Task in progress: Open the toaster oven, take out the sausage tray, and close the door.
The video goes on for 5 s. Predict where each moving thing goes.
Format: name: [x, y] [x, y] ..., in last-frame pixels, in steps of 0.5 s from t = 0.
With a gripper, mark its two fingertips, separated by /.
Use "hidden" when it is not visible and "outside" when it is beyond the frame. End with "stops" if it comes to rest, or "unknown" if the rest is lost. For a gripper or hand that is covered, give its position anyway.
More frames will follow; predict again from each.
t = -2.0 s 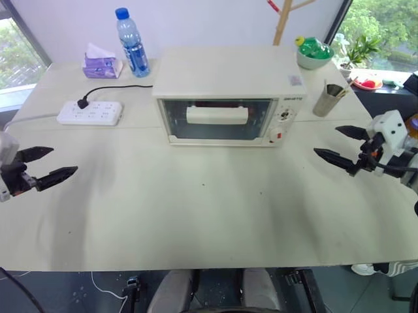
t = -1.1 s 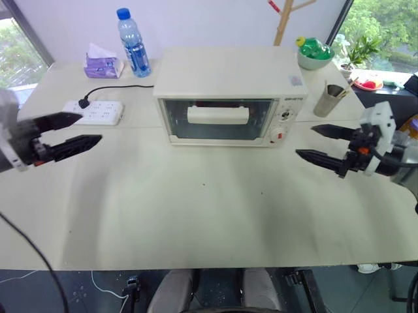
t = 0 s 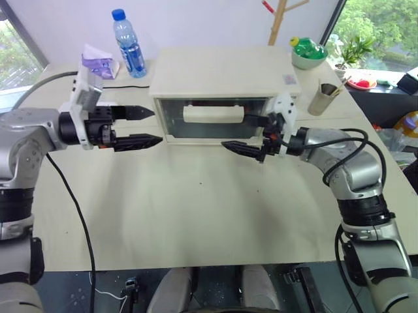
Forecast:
glass toaster oven door: [213, 120] [212, 128] [212, 137] [215, 140] [214, 147] [213, 160] [216, 166] [216, 166] [212, 165] [208, 165] [203, 165]
metal baking tray: [215, 104] [215, 104] [215, 104] [215, 104] [215, 104] [215, 104] [218, 104] [218, 104] [213, 104] [208, 104] [202, 104]
red sausage: [194, 106] [194, 106] [194, 106] [195, 106] [195, 106] [195, 106] [199, 106] [199, 106] [193, 106] [188, 106] [182, 106]
red sausage: [216, 113] [216, 113] [216, 113] [217, 113] [217, 113] [217, 113] [221, 113] [221, 113] [216, 112] [210, 111] [204, 111]
red sausage: [231, 109] [231, 109] [231, 109] [233, 109] [233, 109] [233, 109] [236, 109] [236, 109] [231, 108] [225, 107] [218, 107]
left gripper: [155, 113]/[163, 139] [162, 98]/[172, 121] [171, 103]/[172, 106] [176, 126]/[178, 129] [182, 137]/[183, 141] [185, 158]/[187, 161] [184, 161]/[187, 172] [152, 119]/[161, 140] [147, 123]/[159, 145] [150, 123]/[163, 145] [153, 124]/[165, 145]
right gripper: [234, 118]/[221, 143] [230, 134]/[215, 160] [229, 147]/[214, 173] [232, 149]/[217, 175] [268, 152]/[255, 178] [308, 140]/[297, 170] [298, 142]/[287, 171] [281, 126]/[266, 155] [222, 116]/[216, 132] [200, 115]/[197, 123] [199, 114]/[197, 122]

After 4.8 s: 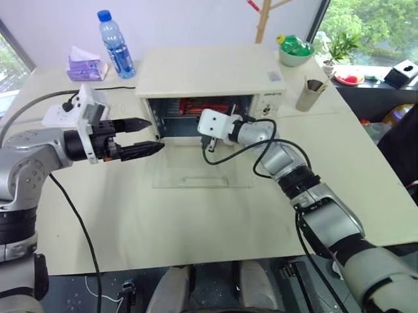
glass toaster oven door: [204, 165] [202, 165] [200, 165] [199, 166] [198, 166] [195, 166] [195, 166] [195, 166] [198, 166] [203, 165] [205, 165]
metal baking tray: [202, 104] [200, 104] [198, 104] [197, 104] [196, 103] [193, 105] [192, 110] [191, 116] [193, 122] [200, 132] [210, 146]
red sausage: [183, 106] [181, 106] [179, 106] [178, 106] [176, 106] [174, 107] [174, 112] [174, 117] [176, 123] [183, 133] [192, 149]
red sausage: [205, 111] [203, 111] [201, 111] [201, 108] [200, 104] [198, 107] [198, 113] [199, 120] [202, 127] [210, 137] [221, 151]
red sausage: [219, 107] [217, 107] [215, 107] [215, 105] [214, 102] [209, 104] [210, 109] [211, 115] [215, 122] [224, 131] [237, 143]
left gripper: [153, 123]/[165, 145] [152, 124]/[165, 145] [151, 125]/[164, 145] [151, 125]/[164, 144] [152, 123]/[165, 141] [151, 121]/[164, 139] [152, 120]/[163, 138] [153, 119]/[163, 137] [154, 118]/[163, 135] [154, 117]/[163, 134] [146, 134]/[153, 146]
right gripper: [200, 113]/[198, 122] [199, 114]/[197, 121] [197, 115]/[196, 120] [197, 113]/[196, 117] [197, 110]/[195, 114] [195, 113]/[194, 116] [195, 119]/[195, 122] [196, 126]/[196, 129] [199, 134]/[200, 137] [207, 144]/[209, 148] [219, 159]/[221, 162]

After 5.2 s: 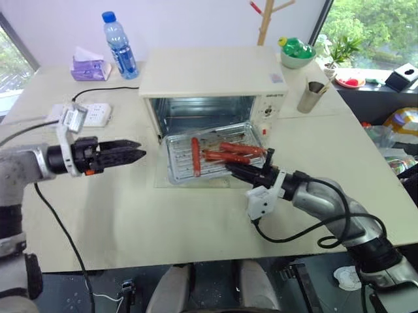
glass toaster oven door: [205, 165] [205, 165] [205, 165] [205, 165] [205, 165] [205, 165] [205, 165] [209, 165] [212, 120] [207, 120] [207, 120]
metal baking tray: [215, 153] [212, 162] [209, 167] [203, 170] [198, 172] [174, 180] [128, 193] [72, 193] [83, 186] [130, 198] [178, 198]
red sausage: [196, 156] [194, 168] [191, 174] [188, 177] [185, 180] [165, 188] [127, 204] [75, 209] [85, 200] [126, 208] [165, 206]
red sausage: [227, 157] [226, 166] [225, 171] [223, 176] [220, 181] [201, 184] [163, 188] [111, 181] [123, 177] [163, 196] [203, 207]
red sausage: [242, 149] [240, 155] [238, 159] [235, 164] [231, 168] [209, 171] [165, 171] [109, 166] [121, 162] [168, 179] [215, 192]
left gripper: [142, 145]/[146, 153] [162, 159]/[167, 161] [175, 170]/[179, 167] [176, 175]/[180, 172] [177, 180]/[180, 177] [159, 192]/[161, 189] [120, 211]/[121, 207] [69, 217]/[71, 213] [78, 207]/[80, 203] [118, 212]/[121, 209] [157, 207]/[160, 204]
right gripper: [225, 165]/[227, 168] [224, 173]/[226, 176] [226, 174]/[227, 180] [230, 169]/[230, 184] [235, 164]/[233, 187] [254, 155]/[248, 181] [281, 151]/[268, 171] [258, 162]/[248, 181] [263, 133]/[249, 152] [270, 168]/[263, 195] [285, 176]/[276, 208]

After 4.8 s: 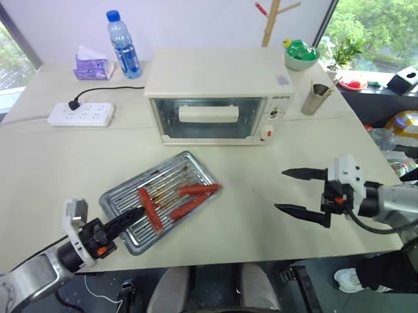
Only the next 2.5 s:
metal baking tray: [161, 202] [204, 194] [213, 191] [216, 192] [212, 190] [218, 189]
red sausage: [150, 210] [186, 199] [196, 196] [199, 194] [193, 192] [200, 191]
red sausage: [189, 206] [224, 208] [231, 206] [232, 203] [224, 199] [231, 200]
red sausage: [199, 189] [240, 196] [247, 195] [245, 194] [240, 192] [247, 192]
left gripper: [143, 213]/[146, 209] [179, 198]/[182, 195] [189, 194]/[192, 192] [193, 190]/[196, 188] [159, 192]/[162, 192] [106, 177]/[111, 198]
right gripper: [281, 173]/[274, 205] [291, 181]/[280, 214] [291, 180]/[278, 211] [290, 177]/[276, 209] [285, 175]/[272, 206] [286, 166]/[280, 198]

